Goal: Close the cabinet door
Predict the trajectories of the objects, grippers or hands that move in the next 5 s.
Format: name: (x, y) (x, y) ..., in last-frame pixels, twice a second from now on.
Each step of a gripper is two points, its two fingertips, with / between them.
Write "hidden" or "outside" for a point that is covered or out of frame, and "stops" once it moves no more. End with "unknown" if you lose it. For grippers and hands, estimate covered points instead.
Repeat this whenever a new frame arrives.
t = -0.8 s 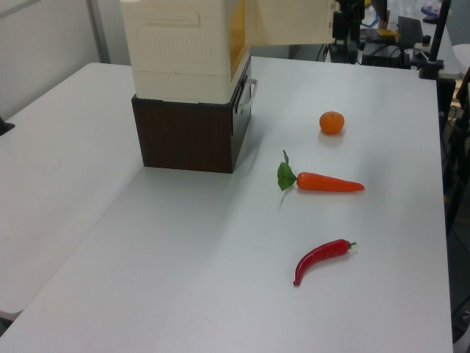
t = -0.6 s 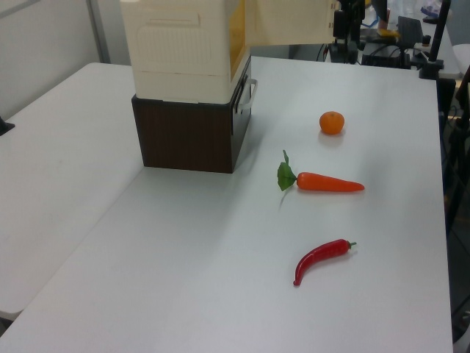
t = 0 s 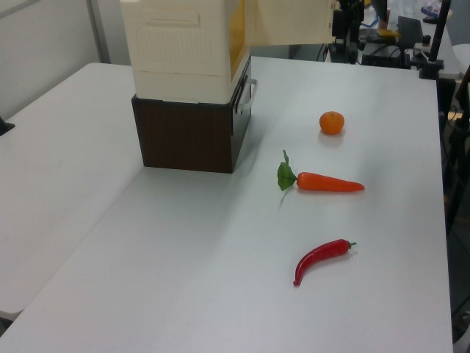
cream cabinet door: (291, 15) (291, 15) (292, 15) (292, 15) (292, 15) (292, 15) (292, 18) (288, 23) (278, 29) (267, 32) (252, 34)
gripper: (353, 42)/(341, 53) (353, 42)/(340, 53) (349, 48)/(345, 53) (364, 42)/(364, 42) (380, 19)/(380, 19) (351, 6)/(351, 7) (329, 13)/(330, 14) (317, 25)/(318, 26) (302, 33)/(303, 34) (286, 44)/(287, 45) (258, 49)/(258, 50)

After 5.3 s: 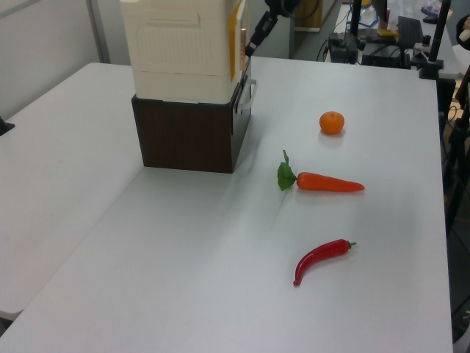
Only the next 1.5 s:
gripper: (246, 52)/(245, 54) (236, 51)/(235, 53) (257, 70)/(256, 73) (313, 74)/(312, 76)

